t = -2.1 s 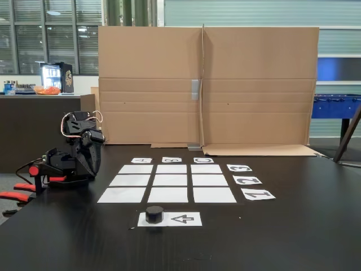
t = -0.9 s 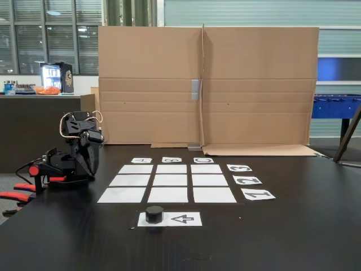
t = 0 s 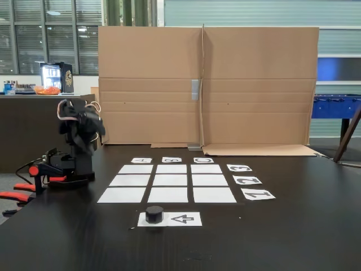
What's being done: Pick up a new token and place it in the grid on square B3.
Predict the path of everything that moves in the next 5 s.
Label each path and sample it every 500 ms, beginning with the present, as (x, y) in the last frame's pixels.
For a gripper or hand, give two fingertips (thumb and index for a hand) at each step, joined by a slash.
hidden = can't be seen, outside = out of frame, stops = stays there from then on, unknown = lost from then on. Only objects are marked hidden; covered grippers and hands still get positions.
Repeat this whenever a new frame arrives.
black robot gripper: (91, 155)/(104, 134) (70, 143)/(105, 111) (69, 142)/(112, 122) (96, 159)/(133, 144) (123, 175)/(155, 166) (139, 189)/(167, 185) (138, 198)/(165, 198) (138, 207)/(162, 211) (140, 217)/(165, 222) (148, 215)/(168, 219) (147, 214)/(176, 213)

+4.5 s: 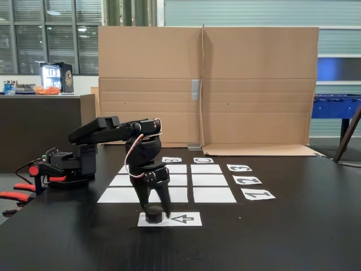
black cylindrical token: (154, 215) (149, 215) (143, 216) (141, 217) (143, 214) (147, 209) (151, 208) (161, 205) (169, 203) (171, 192) (170, 174)
black robot gripper: (148, 215)/(168, 219) (147, 214)/(176, 213) (145, 214)/(185, 207) (137, 216)/(176, 210) (128, 219)/(151, 216) (131, 218)/(143, 219) (140, 215)/(171, 217) (153, 212)/(192, 207) (162, 209)/(204, 199) (165, 197)/(201, 188) (164, 179)/(189, 173)
passerby's hand: outside outside (96, 119)/(90, 123) outside outside outside (346, 110)/(341, 116) outside outside outside outside

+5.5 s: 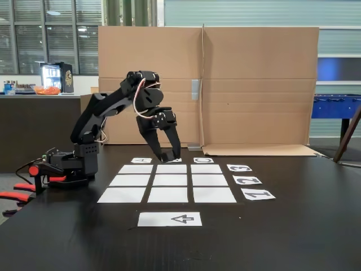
black cylindrical token: (169, 156) (172, 154) (175, 152) (176, 152) (173, 153) (172, 161) (155, 163) (150, 163) stops
black robot gripper: (162, 161)/(178, 158) (166, 158)/(180, 156) (169, 155)/(182, 155) (170, 154)/(182, 154) (168, 156)/(178, 155) (166, 156)/(182, 153) (166, 156)/(193, 148) (169, 154)/(200, 141) (172, 151)/(206, 134) (169, 149)/(204, 126) (133, 151)/(169, 119)

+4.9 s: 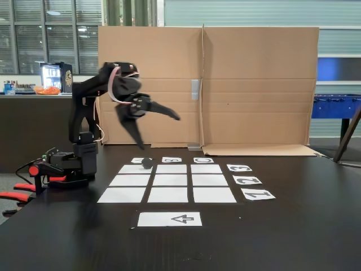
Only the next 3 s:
black robot gripper: (143, 150)/(180, 119) (94, 155)/(124, 120) (67, 162)/(68, 139) (64, 169)/(67, 168) (67, 175)/(69, 175) (69, 178)/(71, 178) (69, 178)/(71, 178)

